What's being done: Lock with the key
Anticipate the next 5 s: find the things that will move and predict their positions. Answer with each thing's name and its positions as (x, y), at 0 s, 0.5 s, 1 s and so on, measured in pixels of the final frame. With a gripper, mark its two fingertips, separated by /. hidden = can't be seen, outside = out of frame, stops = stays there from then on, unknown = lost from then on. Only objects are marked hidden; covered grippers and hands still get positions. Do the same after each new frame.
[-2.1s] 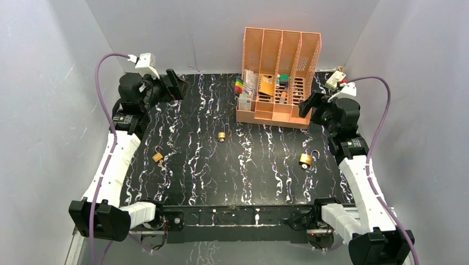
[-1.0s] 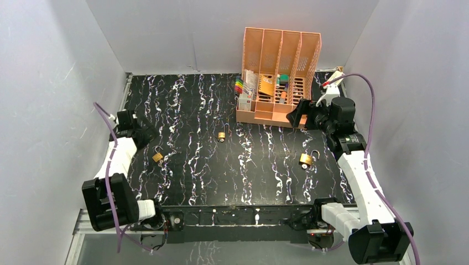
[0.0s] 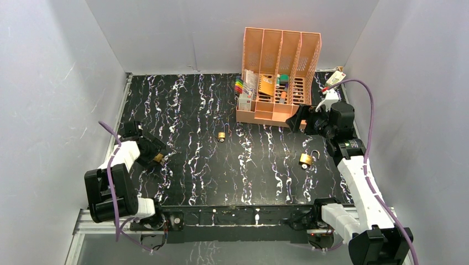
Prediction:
medium brass padlock: (158, 156) (157, 156) (156, 157) (156, 157) (161, 153) (169, 147) (169, 147) (169, 147) (169, 147) (169, 147) (176, 145)
small silver key on ring: (163, 163) (163, 163) (162, 163) (162, 163) (167, 155) (174, 142) (174, 142) (174, 142) (174, 142) (175, 142) (180, 141)
robot's left gripper: (155, 163)/(165, 151) (155, 163)/(161, 155) (155, 165)/(160, 158) (156, 164)/(160, 159) (160, 160)/(163, 157) (169, 141)/(172, 139) (155, 152)/(169, 142) (155, 154)/(163, 149) (155, 153)/(159, 151) (157, 153)/(161, 151) (171, 148)/(172, 147)
robot's right gripper: (287, 120)/(306, 120) (288, 119)/(307, 119) (289, 120)/(309, 121) (290, 122)/(310, 123) (287, 121)/(305, 121) (265, 124)/(284, 119) (243, 138)/(262, 129) (245, 137)/(265, 128) (247, 138)/(266, 130) (248, 138)/(268, 130) (250, 138)/(270, 130)

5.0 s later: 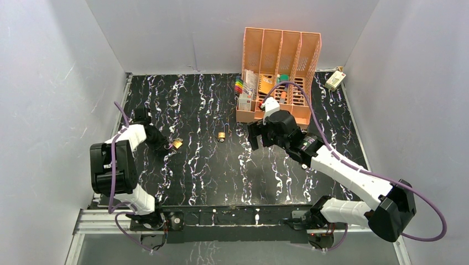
medium brass padlock: (175, 145) (187, 148) (199, 150) (210, 153) (215, 157) (215, 157) (215, 157) (215, 157) (215, 157) (215, 157) (216, 151)
robot's left gripper: (166, 150)/(168, 148) (178, 146)/(178, 146) (197, 149)/(197, 149) (205, 153)/(206, 153) (189, 153)/(205, 146) (172, 151)/(188, 142) (173, 153)/(188, 144) (173, 154)/(189, 145) (173, 154)/(189, 145) (171, 154)/(186, 144) (172, 146)/(188, 138)
robot's right gripper: (249, 138)/(268, 130) (251, 138)/(270, 129) (247, 139)/(266, 131) (220, 166)/(235, 154) (215, 170)/(218, 150) (218, 167)/(218, 150) (217, 166)/(216, 154) (217, 166)/(217, 152) (217, 166)/(218, 152) (217, 162)/(217, 155) (217, 161)/(218, 153)

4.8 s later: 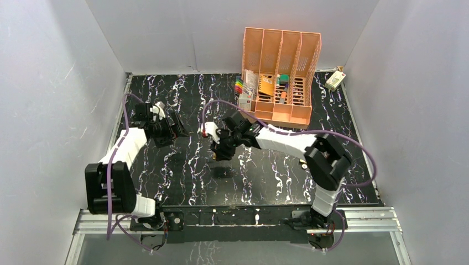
medium brass padlock: (215, 156) (218, 146) (222, 138) (223, 135) (222, 133) (222, 132) (222, 131) (222, 131) (225, 126) (226, 112) (221, 89)
small silver key on ring: hidden hidden (237, 143) (237, 143) (235, 142) (235, 141) (234, 141) (234, 141) (236, 133) (237, 117) (233, 90)
robot's left gripper: (173, 143)/(188, 136) (186, 119)/(196, 125) (210, 121)/(209, 138) (214, 125)/(210, 141) (218, 125)/(215, 134) (218, 134)/(218, 134) (220, 129)/(216, 138) (219, 129)/(218, 133) (220, 128)/(220, 128) (221, 106)/(221, 106) (215, 89)/(215, 89)
robot's right gripper: (216, 160)/(217, 152) (221, 149)/(221, 143) (230, 141)/(227, 137) (231, 138)/(227, 134) (229, 136)/(225, 133) (228, 135)/(225, 132) (228, 134)/(225, 132) (228, 134)/(225, 132) (228, 131)/(225, 128) (222, 112)/(223, 97) (228, 101)/(231, 85)

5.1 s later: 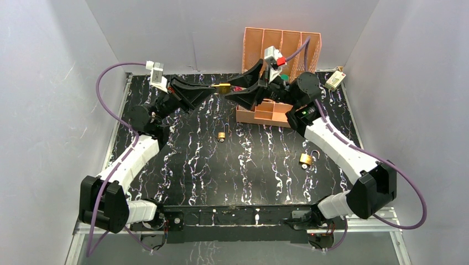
medium brass padlock: (221, 89) (221, 89) (221, 89) (221, 89) (233, 95) (236, 96) (234, 95) (234, 94) stops
robot's left gripper: (215, 87)/(215, 87) (215, 87)/(215, 87) (215, 88)/(215, 88) (215, 84)/(216, 101) (221, 92)/(219, 106) (227, 97)/(225, 104) (229, 96)/(227, 102) (228, 97)/(226, 103) (226, 99)/(226, 99) stops
robot's right gripper: (225, 95)/(228, 81) (224, 93)/(226, 83) (224, 90)/(224, 86) (229, 82)/(229, 80) (241, 92)/(240, 90) (238, 93)/(237, 92) (237, 92)/(236, 90) (237, 90)/(236, 89) (237, 90)/(236, 89) (236, 91)/(235, 89) (233, 91)/(232, 89)

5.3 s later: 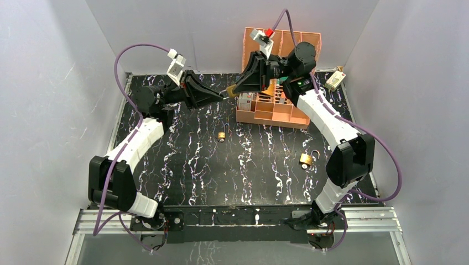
medium brass padlock: (229, 92) (226, 90) (224, 87) (222, 85) (222, 85) (222, 87) (223, 88) (223, 90) (222, 89) (216, 87) (191, 94)
small silver key on ring: hidden hidden (235, 86) (234, 83) (233, 84) (233, 86) (234, 88) (234, 89) (236, 88) (245, 86) (235, 109)
robot's left gripper: (224, 97)/(224, 97) (222, 95)/(222, 95) (217, 88)/(217, 88) (216, 86)/(216, 86) (216, 88)/(216, 88) (216, 89)/(216, 89) (216, 91)/(216, 91) (216, 92)/(216, 92) (215, 91)/(215, 91) (201, 84)/(201, 84) (180, 105)/(180, 105)
robot's right gripper: (231, 91)/(230, 89) (226, 91)/(226, 89) (229, 96)/(225, 87) (255, 81)/(255, 69) (232, 98)/(233, 87) (232, 94)/(236, 81) (234, 93)/(237, 81) (232, 88)/(233, 83) (232, 88)/(232, 88) (263, 79)/(263, 79) (222, 120)/(222, 120)

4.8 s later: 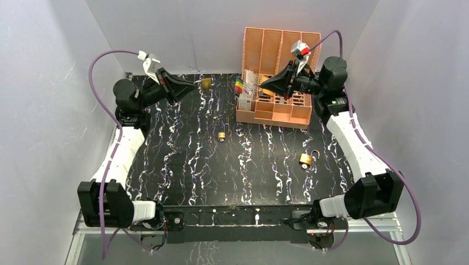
medium brass padlock: (204, 83) (185, 106) (180, 130) (178, 145) stops
small silver key on ring: (257, 86) (228, 116) hidden hidden hidden hidden hidden hidden hidden hidden hidden
robot's left gripper: (197, 85)/(197, 85) (175, 116)/(175, 116) (175, 135)/(175, 135) (176, 143)/(176, 143) (168, 141)/(178, 141) (165, 136)/(181, 136) (168, 131)/(183, 131) (170, 130)/(184, 130) stops
robot's right gripper: (261, 84)/(261, 84) (213, 127)/(213, 127) (197, 137)/(197, 137) (189, 137)/(189, 137) (190, 143)/(195, 141) (190, 139)/(205, 130) (211, 132)/(225, 126) (218, 128)/(231, 125) (215, 130)/(230, 128) (217, 134)/(229, 133) (218, 134)/(227, 133)

